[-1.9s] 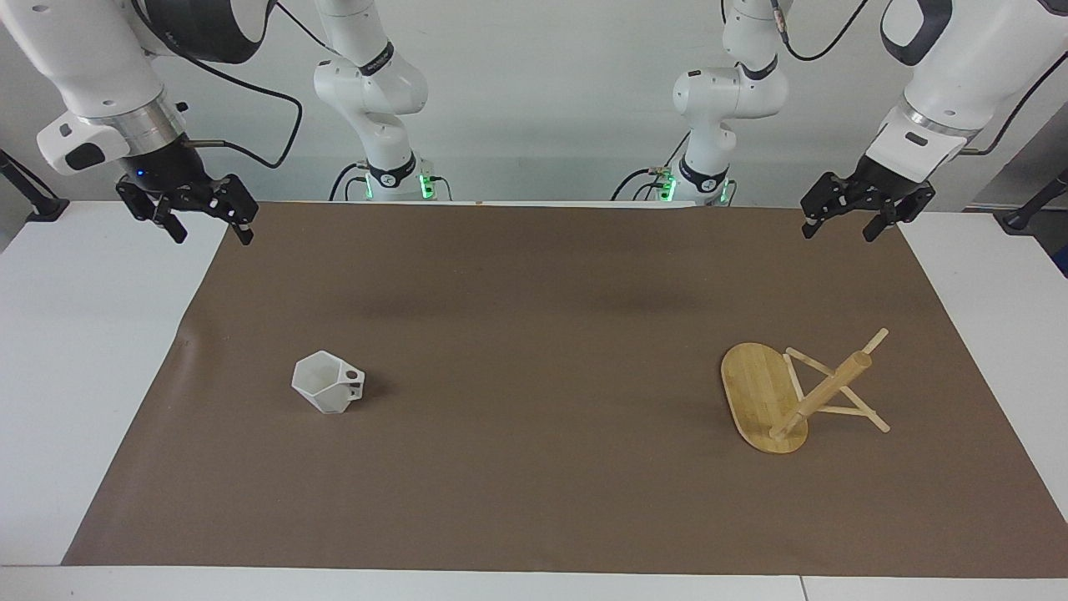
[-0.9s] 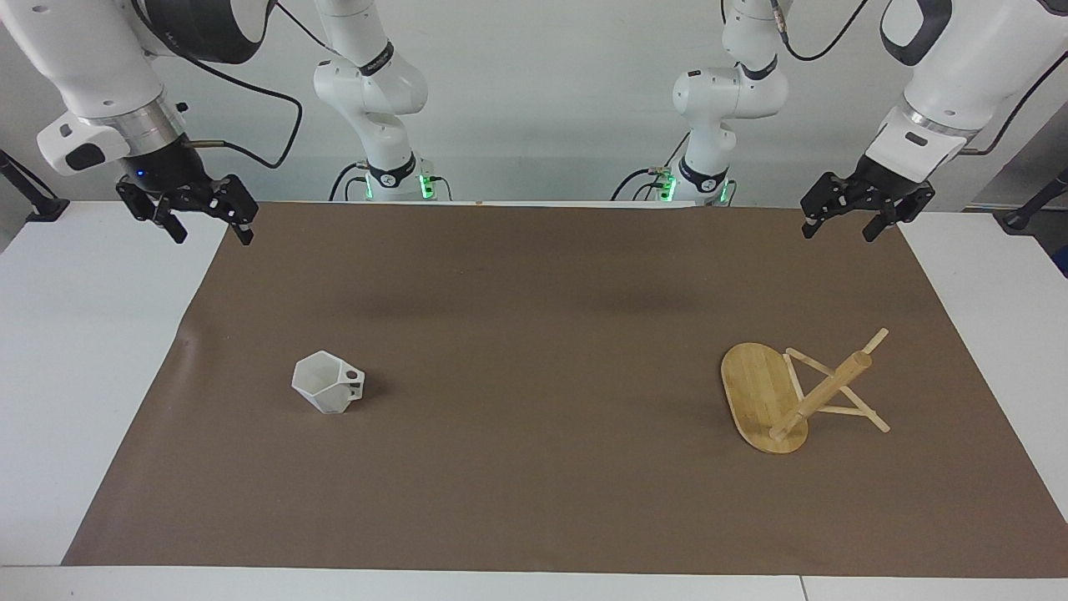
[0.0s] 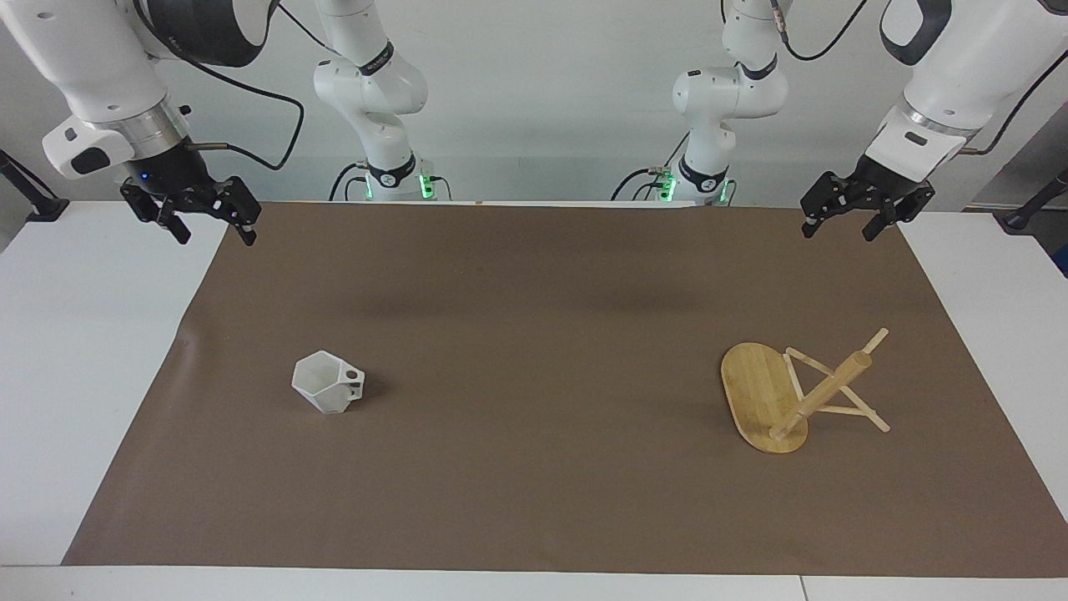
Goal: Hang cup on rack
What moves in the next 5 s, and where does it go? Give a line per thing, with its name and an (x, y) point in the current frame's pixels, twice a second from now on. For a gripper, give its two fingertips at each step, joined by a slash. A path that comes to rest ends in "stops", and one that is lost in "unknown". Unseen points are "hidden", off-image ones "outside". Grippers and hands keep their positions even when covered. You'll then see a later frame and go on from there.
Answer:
white hexagonal cup: (329, 382) (329, 382) (329, 382) (329, 382) (329, 382) (326, 384) (323, 380) (315, 328) (351, 272) (434, 231) (483, 210)
robot's left gripper: (810, 233)/(867, 235) (810, 233)/(867, 235) (810, 233)/(867, 235) (810, 233)/(867, 235) (810, 233)/(867, 235) (814, 222)/(872, 224) (816, 217)/(874, 219) (816, 216)/(875, 218) (811, 214)/(870, 217) (796, 222)/(856, 227) (759, 233)/(821, 247)
robot's right gripper: (193, 251)/(254, 252) (221, 308)/(278, 309) (241, 370)/(294, 370) (263, 382)/(314, 381) (269, 383)/(317, 382) (289, 386)/(301, 386) (294, 383)/(296, 383) (280, 339)/(282, 339) (314, 275)/(316, 274) (402, 246)/(404, 245) (470, 222)/(471, 220)

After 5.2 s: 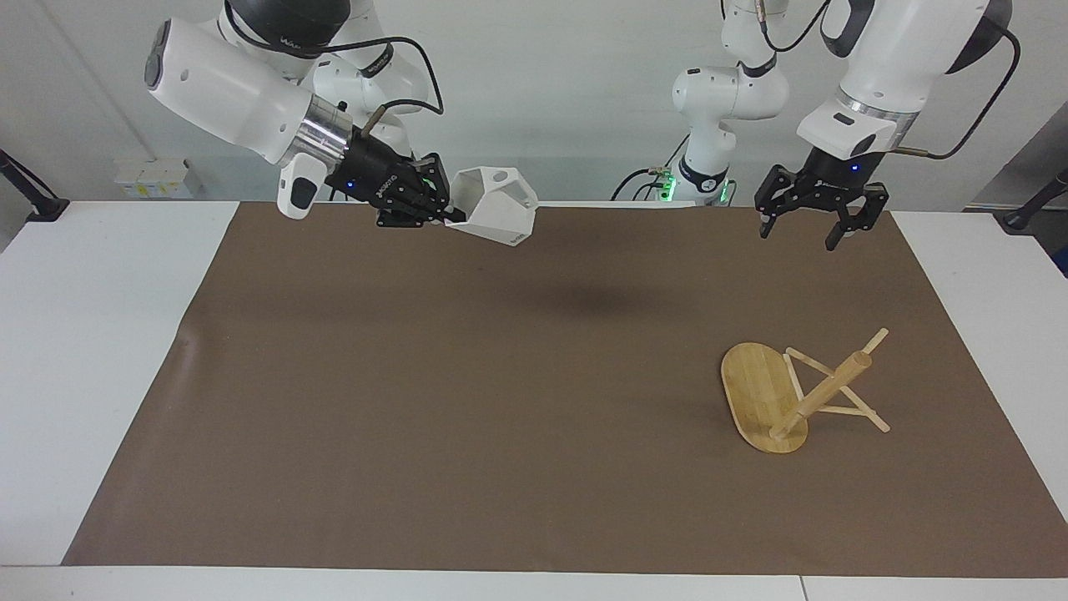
white hexagonal cup: (492, 205) (567, 220) (586, 221) (610, 222) (617, 220) (617, 220) (619, 221) (621, 221) (621, 221) (625, 227) (635, 239)
robot's left gripper: (750, 233)/(811, 252) (734, 222)/(787, 256) (704, 207)/(743, 249) (659, 198)/(688, 242) (635, 200)/(657, 246) (631, 208)/(655, 255) (625, 210)/(649, 258) (623, 219)/(643, 256) (624, 222)/(642, 255) (623, 222)/(641, 256) (638, 233)/(659, 266)
robot's right gripper: (492, 223)/(493, 221) (539, 242)/(541, 240) (560, 242)/(562, 241) (583, 244)/(585, 243) (588, 242)/(590, 240) (589, 242)/(590, 241) (590, 241)/(592, 239) (591, 242)/(592, 241) (591, 243)/(592, 241) (590, 245)/(601, 236) (571, 253)/(609, 221)

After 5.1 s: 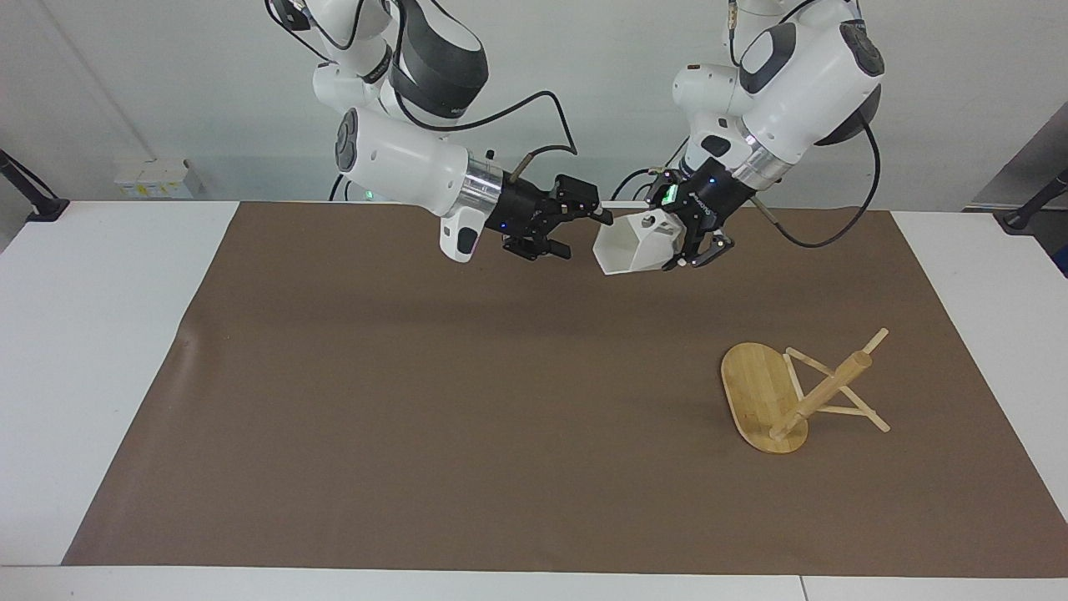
white hexagonal cup: (637, 242) (659, 259) (702, 325) (737, 340) (762, 350) (775, 362) (786, 371) (792, 373) (796, 374) (798, 375) (796, 389)
robot's left gripper: (645, 237)/(668, 269) (676, 262)/(709, 287) (684, 300)/(720, 316) (706, 318)/(742, 327) (731, 332)/(766, 337) (733, 348)/(767, 353) (749, 352)/(782, 355) (751, 354)/(783, 357) (760, 356)/(789, 357) (757, 354)/(785, 355) (775, 337)/(813, 339)
robot's right gripper: (570, 253)/(609, 221) (547, 263)/(591, 228) (467, 286)/(521, 260) (325, 277)/(386, 265) (206, 272)/(268, 275) (200, 255)/(258, 261) (207, 248)/(265, 253) stops

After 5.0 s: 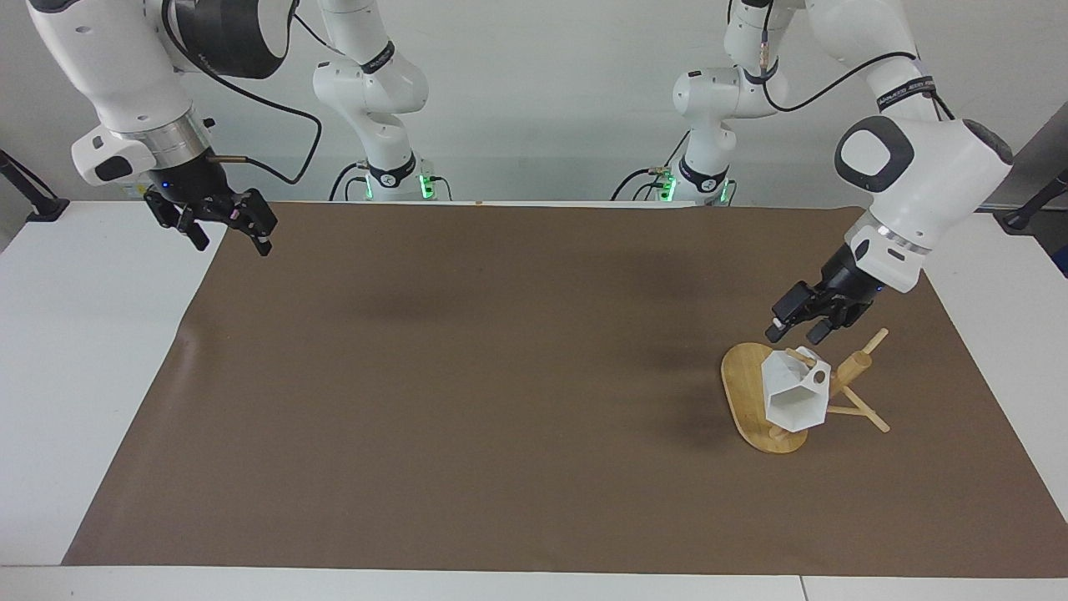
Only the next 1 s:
robot's left gripper: (773, 340)/(811, 341) (805, 293)/(853, 295) (837, 261)/(895, 262)

